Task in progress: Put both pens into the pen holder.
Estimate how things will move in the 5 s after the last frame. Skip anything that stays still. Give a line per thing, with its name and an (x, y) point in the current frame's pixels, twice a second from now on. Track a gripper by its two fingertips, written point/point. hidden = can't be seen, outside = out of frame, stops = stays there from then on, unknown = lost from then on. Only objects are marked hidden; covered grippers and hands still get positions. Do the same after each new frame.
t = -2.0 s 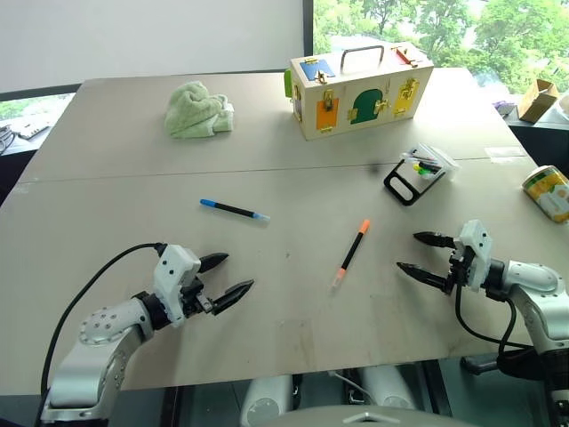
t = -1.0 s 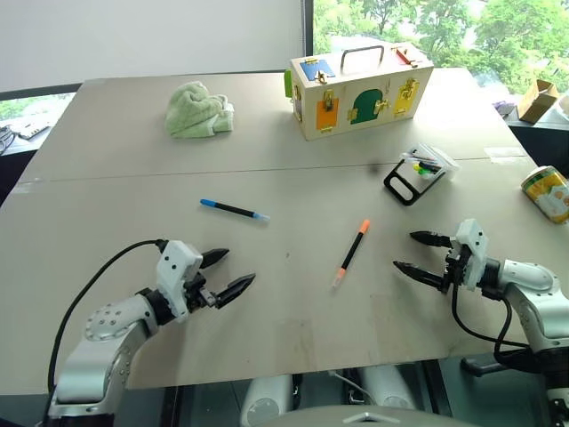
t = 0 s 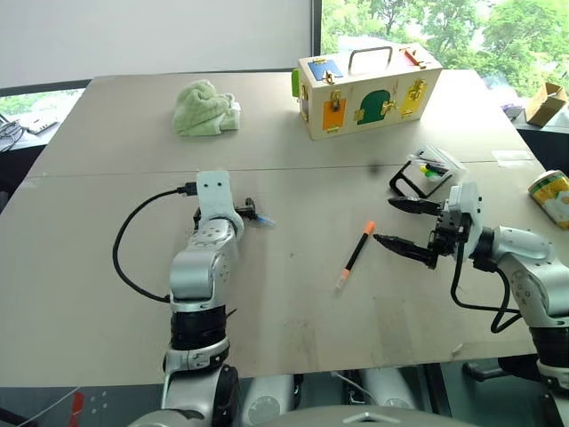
black pen with blue cap: (239, 210) (229, 223) (221, 228) (284, 202) (312, 204) (312, 208) (330, 194) (373, 169) (411, 149) (419, 157) (431, 161)
left gripper: (212, 203)/(248, 205) (218, 219)/(238, 214) (216, 217)/(226, 216) (289, 185)/(294, 186) (320, 185)/(325, 187) (321, 188)/(326, 191) (305, 175)/(313, 180) (292, 160)/(305, 174) (311, 169)/(326, 197) stops
right gripper: (388, 200)/(373, 235) (388, 204)/(373, 238) (386, 206)/(371, 238) (361, 206)/(343, 230) (318, 203)/(303, 222) (302, 210)/(295, 219) (319, 205)/(315, 211) (364, 176)/(359, 183) (405, 142)/(401, 151) (412, 147)/(407, 157) (433, 118)/(407, 161)

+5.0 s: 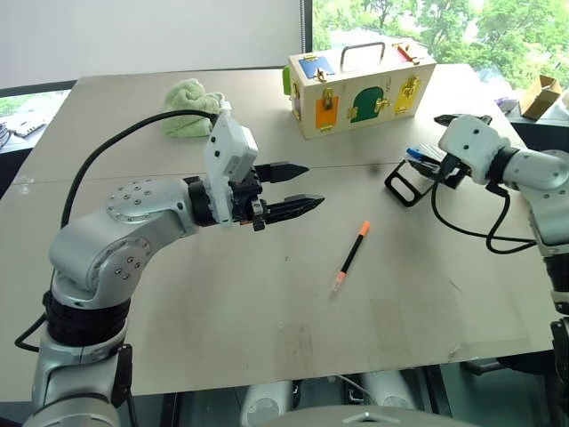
black pen with orange cap: (351, 254) (351, 254) (351, 254) (351, 253) (350, 253) (340, 251) (347, 230) (368, 210) (397, 188) (448, 130) (433, 141)
left gripper: (309, 169)/(325, 198) (317, 205)/(332, 230) (331, 224)/(350, 244) (352, 239)/(375, 260) (347, 249)/(357, 258) (341, 247)/(347, 251) (349, 229)/(354, 233) (365, 213)/(369, 217) (359, 210)/(366, 221) (322, 193)/(340, 223) (339, 168)/(362, 199)
right gripper: (433, 118)/(407, 161) (397, 189)/(379, 225) (411, 209)/(394, 248) (419, 214)/(402, 252) (420, 213)/(403, 252) (421, 215)/(404, 254) (405, 204)/(390, 232) (375, 185)/(366, 197) (379, 165)/(374, 171) (431, 110)/(422, 118) (414, 121)/(407, 131)

